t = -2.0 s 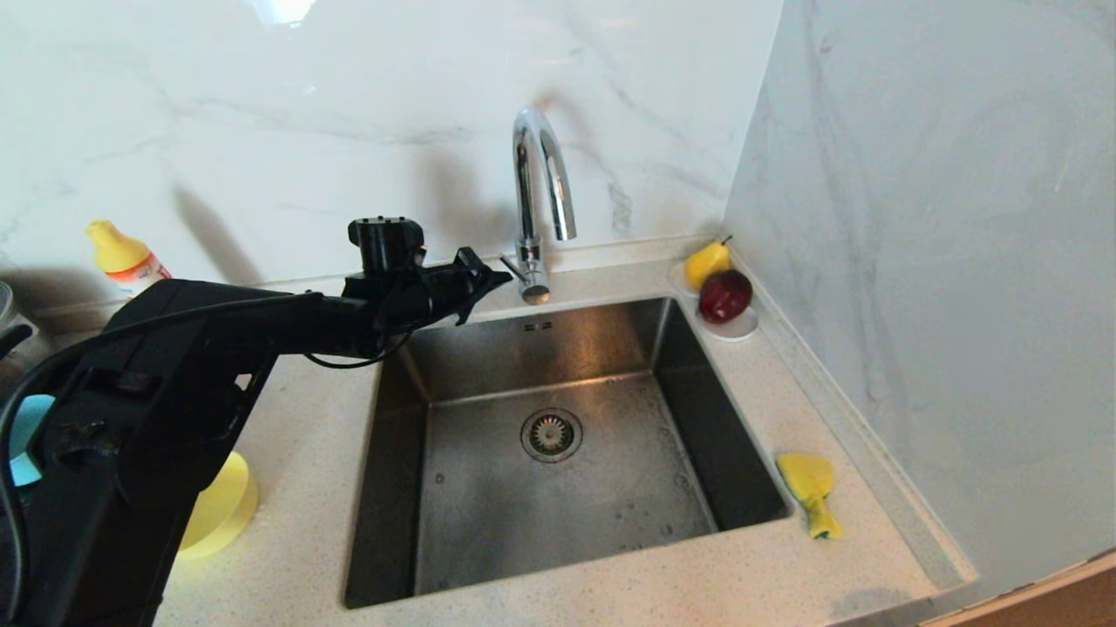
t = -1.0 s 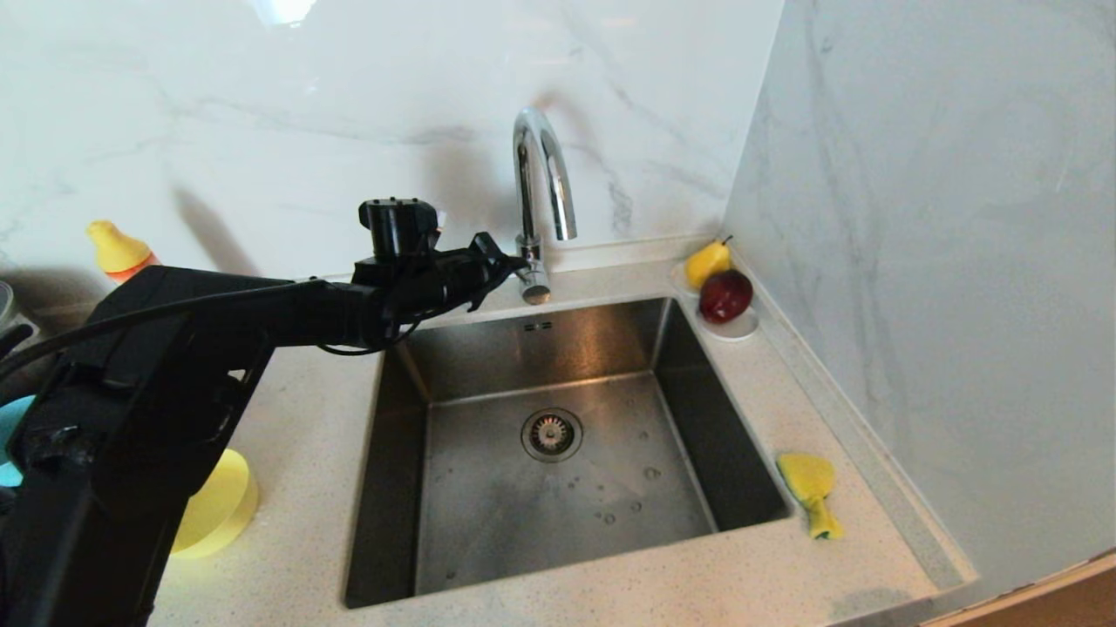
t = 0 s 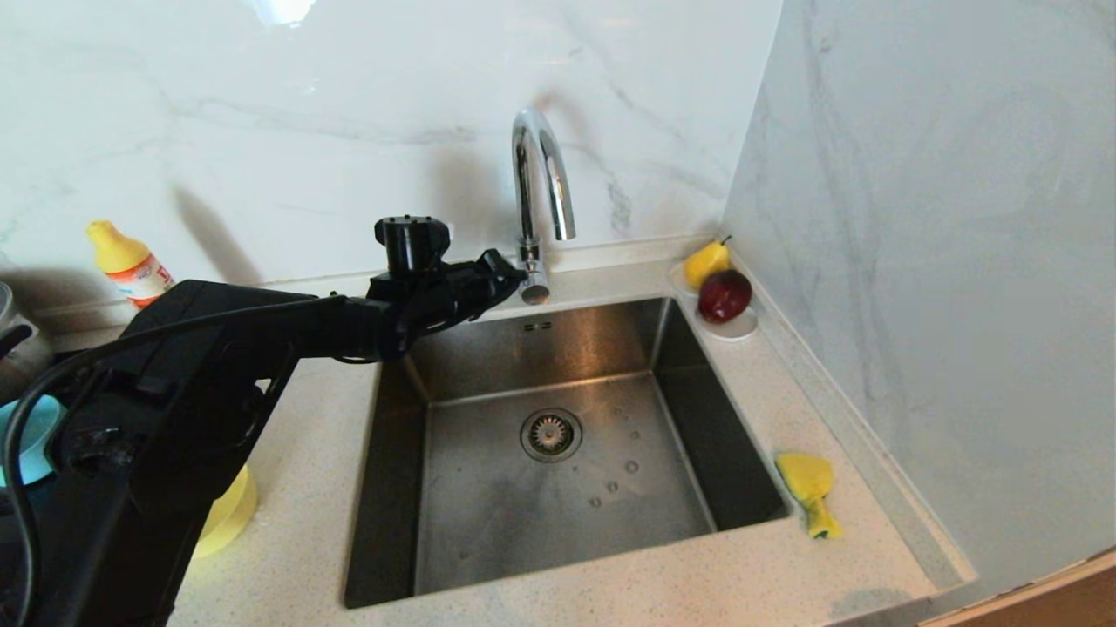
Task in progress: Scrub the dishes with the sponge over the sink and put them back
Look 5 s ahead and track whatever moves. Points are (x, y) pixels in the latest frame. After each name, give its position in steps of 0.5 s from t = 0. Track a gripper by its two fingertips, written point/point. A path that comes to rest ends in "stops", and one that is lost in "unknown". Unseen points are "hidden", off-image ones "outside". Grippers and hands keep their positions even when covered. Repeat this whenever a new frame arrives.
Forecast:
robot's left gripper: (515, 274)/(515, 273) (506, 274)/(506, 274) (498, 266)/(499, 266) (488, 221)/(489, 220) (337, 239)/(338, 238) outside/(1, 365) (21, 445)/(23, 445) (11, 497)/(37, 482) outside/(67, 500) (10, 577)/(97, 505) (21, 579)/(108, 500)

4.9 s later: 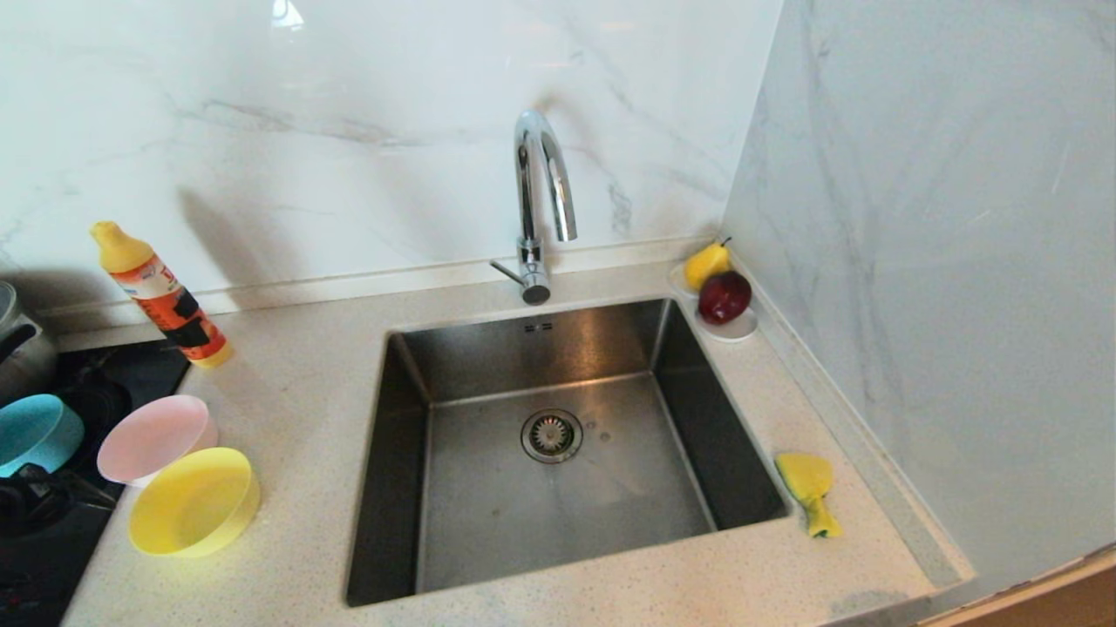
pink bowl: (159, 441) (159, 441) (159, 441) (159, 441) (159, 441) (146, 459) (134, 445) (185, 439) stops
yellow bowl: (194, 502) (194, 502) (194, 502) (194, 502) (194, 502) (196, 516) (199, 525) stops
robot's left gripper: (20, 581)/(107, 504) (31, 552)/(111, 469) (32, 542)/(107, 458) (38, 554)/(113, 471) (41, 558)/(117, 476) (58, 527)/(94, 487) (66, 495)/(67, 493) (49, 479)/(51, 478) (86, 483)/(110, 458) (106, 485)/(162, 434) (120, 494)/(186, 434)

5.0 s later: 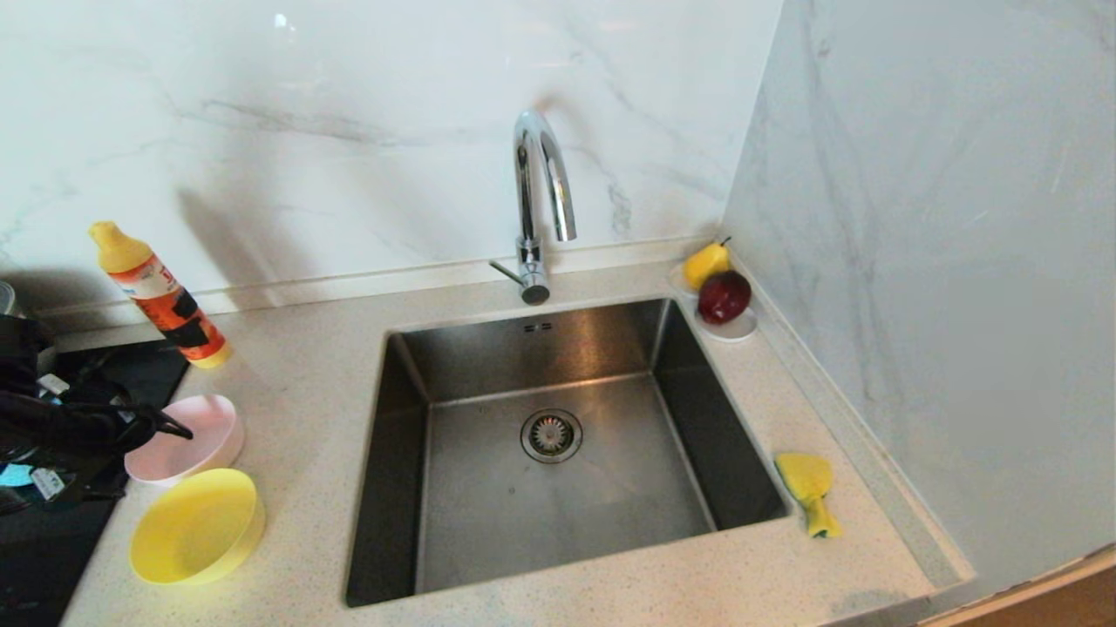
pink bowl: (185, 439) (185, 439) (182, 422) (177, 421) (170, 457) (163, 492) (161, 517) (164, 521) (159, 507) (145, 501) (126, 507)
yellow bowl: (199, 526) (199, 526) (199, 526) (199, 526) (199, 526) (199, 526) (194, 529) (181, 532) (171, 517) (154, 510) (136, 516)
robot's left gripper: (120, 494)/(186, 434) (135, 483)/(182, 441) (153, 456)/(154, 455) (136, 436)/(137, 435) (111, 439)/(113, 438) (108, 520)/(109, 519) (111, 550)/(113, 550) (117, 558)/(119, 557) (113, 539)/(114, 538) (96, 535)/(116, 523) (56, 542)/(128, 494)

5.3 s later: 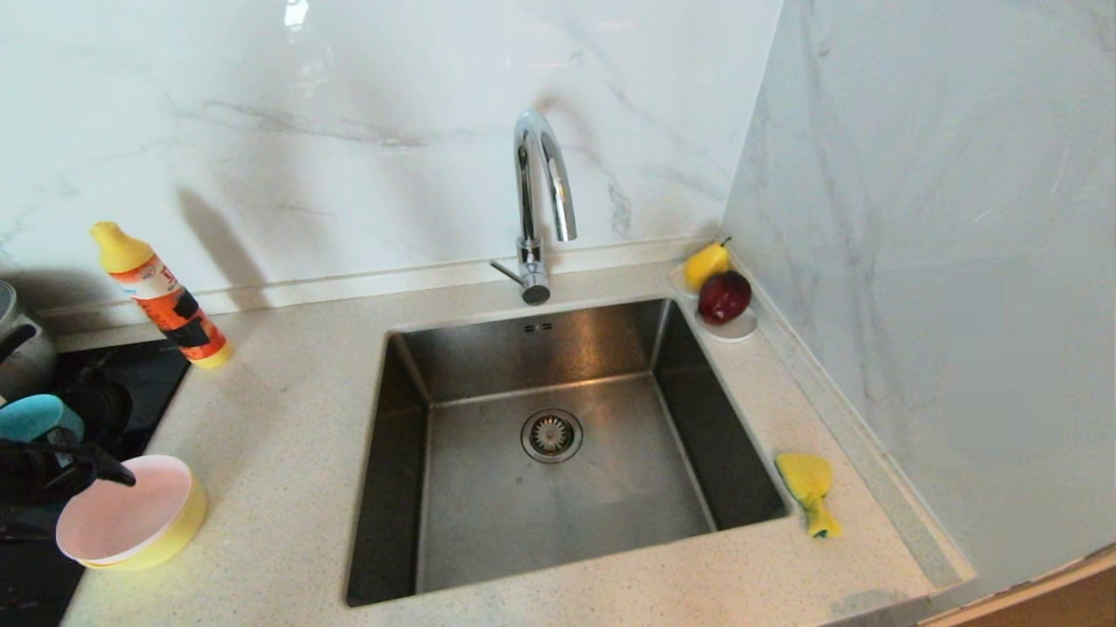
robot's left gripper: (37, 536)/(127, 479) (45, 477)/(64, 463) outside outside outside outside outside outside outside outside outside

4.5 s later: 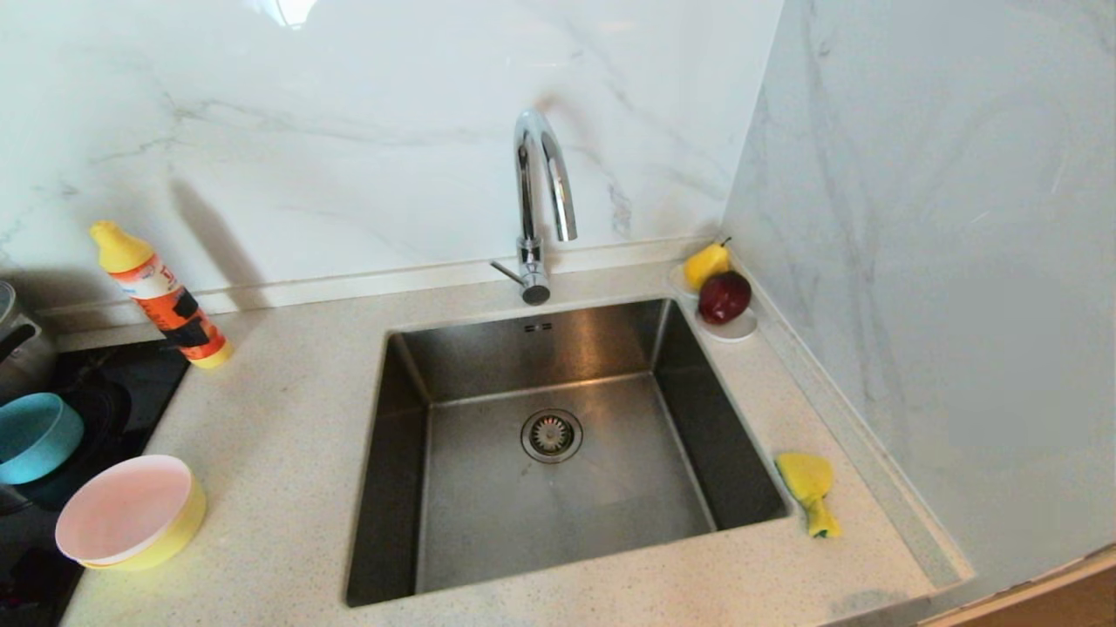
teal bowl: (26, 439) (16, 451) (5, 463) (29, 423) (65, 409) (93, 458) (105, 471) (115, 476) (122, 480) (129, 485) (132, 491)
robot's left gripper: outside outside outside outside (8, 447)/(9, 446) (40, 493)/(41, 492) (52, 506)/(54, 505) (62, 501)/(63, 500) (71, 507)/(73, 506) (73, 509)/(75, 508) (34, 501)/(101, 465)

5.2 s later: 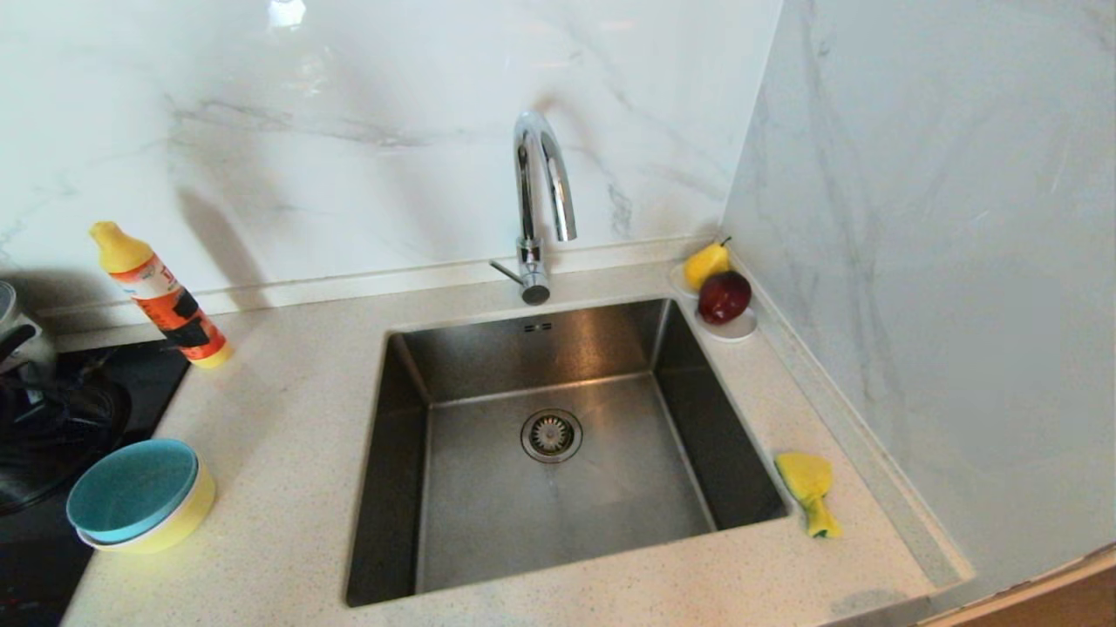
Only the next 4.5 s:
robot's left gripper: (23, 460)/(101, 418) (92, 330)/(140, 316) (265, 270)/(266, 270) (247, 246)/(248, 246) (33, 316)/(35, 316) outside outside outside stops

